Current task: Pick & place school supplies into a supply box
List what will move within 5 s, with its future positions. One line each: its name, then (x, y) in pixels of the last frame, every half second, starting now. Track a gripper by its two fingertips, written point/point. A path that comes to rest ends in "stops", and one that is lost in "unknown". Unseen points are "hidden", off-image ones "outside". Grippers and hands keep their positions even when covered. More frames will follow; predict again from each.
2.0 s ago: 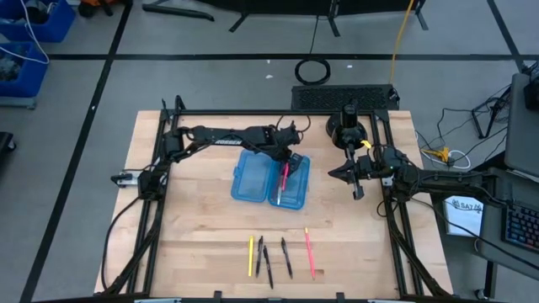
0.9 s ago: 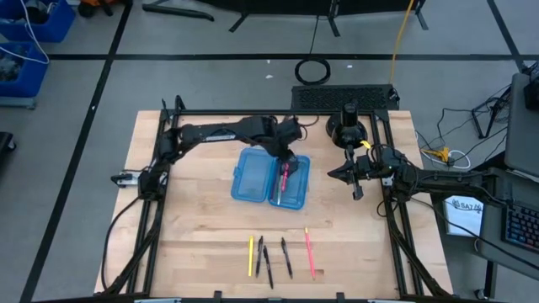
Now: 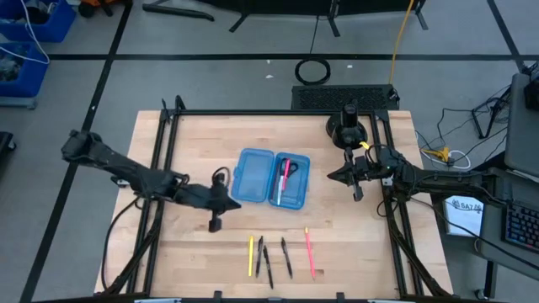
robot's left gripper: (242, 207)/(242, 207) (233, 196)/(233, 196) (209, 192)/(209, 192) (210, 179)/(210, 180) (212, 173)/(212, 174) (212, 173)/(212, 174) (212, 174)/(212, 175) (213, 174)/(213, 176) (215, 181)/(215, 182) (215, 175)/(215, 177) (215, 176)/(215, 178)
robot's right gripper: (328, 175)/(328, 175) (329, 172)/(329, 172) (331, 175)/(331, 175) (335, 175)/(335, 175) (318, 200)/(318, 200) (304, 232)/(304, 232) (305, 241)/(305, 241) (323, 236)/(324, 234) (331, 241)/(341, 236) (312, 234)/(322, 229) (290, 233)/(298, 228)

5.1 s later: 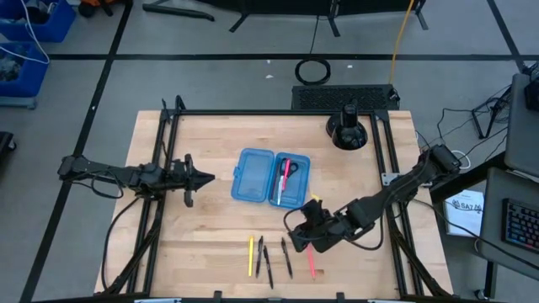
pink pencil: (310, 253) (310, 253) (310, 253) (310, 253) (310, 253) (311, 253) (314, 252) (319, 248) (324, 245) (313, 222) (297, 194)
robot's right gripper: (287, 234)/(295, 228) (293, 224)/(301, 219) (299, 233)/(307, 227) (300, 229)/(310, 223) (301, 231)/(310, 226) (305, 234)/(314, 229) (308, 233)/(315, 228) (316, 228)/(319, 224) (320, 226)/(321, 225) (309, 224)/(309, 224) (282, 186)/(282, 186)

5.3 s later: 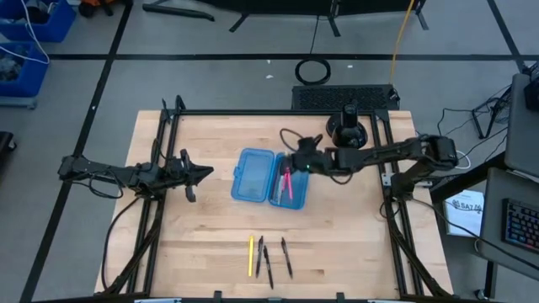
robot's left gripper: (214, 168)/(214, 170) (213, 168)/(213, 169) (212, 166)/(213, 168) (213, 167)/(213, 168) (213, 168)/(213, 169) (214, 171)/(214, 173) (212, 162)/(212, 163) (215, 175)/(215, 175) (206, 165)/(206, 165) (230, 212)/(230, 212) (229, 259)/(232, 261)
robot's right gripper: (285, 157)/(286, 157) (292, 159)/(292, 159) (290, 168)/(290, 168) (286, 167)/(290, 167) (282, 166)/(288, 165) (302, 197)/(302, 196) (322, 186)/(322, 186) (332, 178)/(332, 178) (336, 184)/(336, 184) stops

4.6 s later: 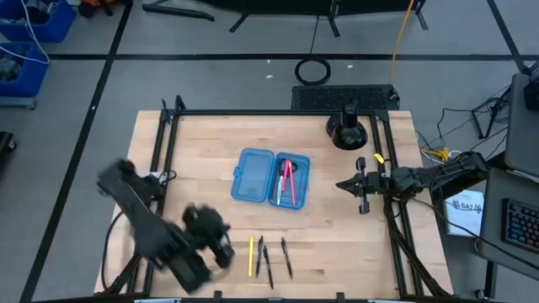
yellow highlighter: (251, 256) hidden hidden (251, 256) hidden (247, 253) (246, 249) (238, 230) (235, 205) (231, 183) (224, 171)
robot's left gripper: (230, 228)/(230, 228) (232, 259)/(237, 262) (253, 256)/(263, 260) (246, 261)/(256, 264) (239, 259)/(248, 262) (232, 254)/(240, 259) (241, 257)/(242, 258) (240, 245)/(241, 245) (233, 225)/(234, 226) (232, 190)/(233, 191) (223, 160)/(223, 161)

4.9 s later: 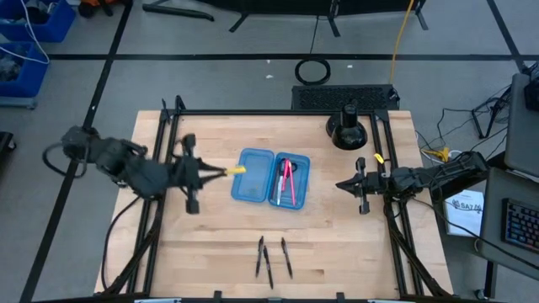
yellow highlighter: (227, 173) (215, 167) (239, 169) (264, 171) (289, 173) (287, 176) (286, 179) stops
robot's left gripper: (227, 169)/(227, 171) (221, 167)/(221, 169) (236, 163)/(236, 164) (281, 169)/(282, 170) (287, 178)/(288, 178) (285, 182)/(286, 183) (282, 179)/(284, 179) (283, 182)/(286, 184) (284, 176)/(288, 182) (221, 176)/(222, 177) (221, 188)/(221, 188)

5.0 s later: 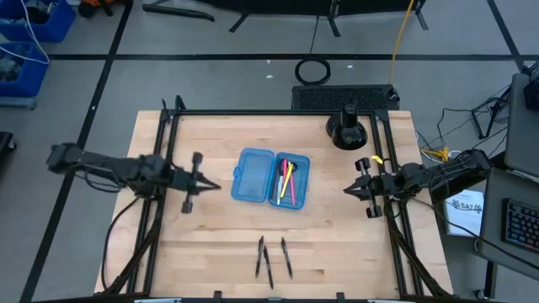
robot's left gripper: (221, 188)/(221, 188) (197, 175)/(197, 175) (212, 182)/(212, 182) (215, 177)/(215, 178) stops
robot's right gripper: (342, 192)/(342, 192) (341, 193)/(341, 193) (336, 179)/(336, 179) (301, 214)/(301, 214) (284, 258)/(284, 258) (280, 265)/(282, 263) (284, 259)/(291, 255) (291, 260)/(297, 256) (310, 262)/(315, 258) (314, 263)/(314, 263) (301, 257)/(301, 257)

